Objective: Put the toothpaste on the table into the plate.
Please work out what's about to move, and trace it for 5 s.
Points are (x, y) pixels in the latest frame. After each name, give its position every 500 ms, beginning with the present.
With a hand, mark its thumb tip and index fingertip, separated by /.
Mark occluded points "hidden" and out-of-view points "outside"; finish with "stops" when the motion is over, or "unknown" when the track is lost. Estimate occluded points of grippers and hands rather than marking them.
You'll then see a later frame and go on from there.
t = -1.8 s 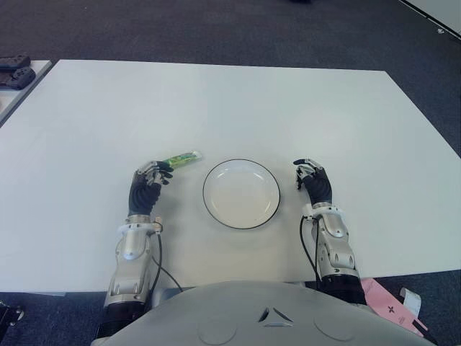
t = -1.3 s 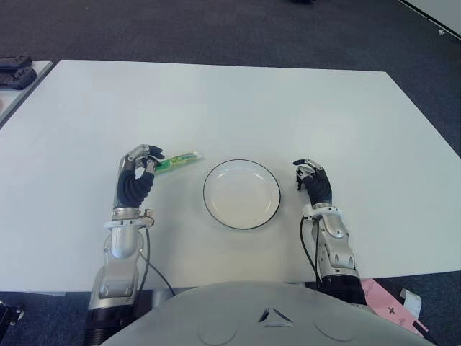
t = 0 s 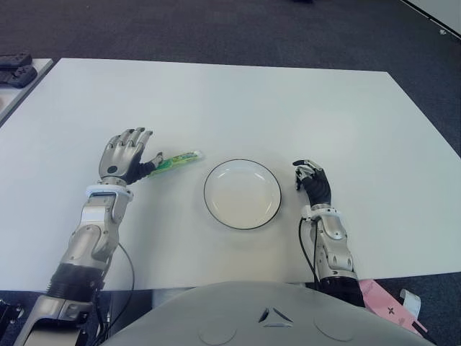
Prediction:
green toothpaste tube: (171, 164) (171, 164) (171, 164) (174, 168) (179, 174) (181, 167) (184, 159) stops
left robot hand: (161, 154)/(152, 133) (166, 164)/(161, 140) (170, 177)/(169, 152) (173, 184)/(175, 163) (175, 190)/(180, 169) (181, 178)/(185, 158) (184, 167)/(186, 147) (181, 163)/(183, 145) (178, 161)/(181, 145) stops
right robot hand: (298, 187)/(292, 164) (298, 188)/(292, 165) (298, 189)/(292, 165) (298, 189)/(293, 166) (299, 190)/(293, 167) (300, 192)/(294, 168) (301, 194)/(296, 170) stops

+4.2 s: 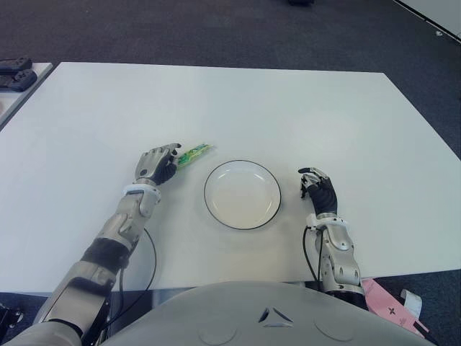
green toothpaste tube: (185, 159) (185, 158) (186, 158) (187, 161) (184, 160) (184, 159) (184, 160) (186, 160) (189, 162) (192, 163) (194, 164)
left robot hand: (177, 160)/(180, 146) (177, 162)/(181, 146) (176, 166)/(181, 148) (174, 171)/(179, 153) (170, 171)/(173, 152) (171, 171)/(174, 152) (174, 172)/(177, 153) (180, 173)/(181, 155) (186, 175)/(187, 155) (191, 176)/(192, 156) (195, 176)/(193, 155)

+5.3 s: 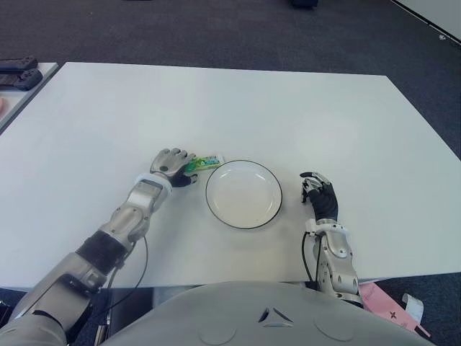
green toothpaste tube: (194, 165) (189, 164) (189, 161) (188, 160) (186, 158) (177, 154) (169, 149) (173, 134) (188, 121) (220, 128) (242, 147)
left robot hand: (197, 176)/(194, 155) (189, 170)/(192, 157) (189, 166)/(192, 154) (188, 164)/(192, 153) (185, 162)/(189, 152) (176, 159)/(179, 148) (168, 154)/(170, 143) (171, 140)/(172, 129) (186, 127)/(188, 114) (214, 134)/(221, 119) (235, 151)/(246, 140)
right robot hand: (304, 200)/(300, 175) (305, 200)/(300, 175) (305, 200)/(301, 175) (306, 199)/(301, 174) (306, 199)/(302, 173) (307, 197)/(303, 171) (306, 194)/(303, 169) (304, 193)/(300, 168) stops

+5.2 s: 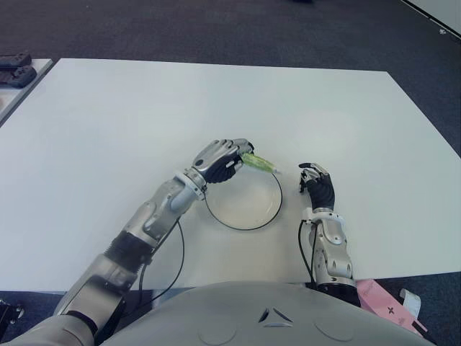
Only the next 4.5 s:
green toothpaste tube: (249, 159) (246, 177) (248, 186) (245, 187) stops
left robot hand: (241, 161)/(253, 152) (241, 178)/(251, 172) (241, 185)/(251, 180) (243, 191)/(250, 172) (244, 196)/(249, 165) (244, 187)/(246, 151) (234, 172)/(226, 137) (216, 163)/(200, 136) (199, 165)/(185, 146) (193, 168)/(181, 154)

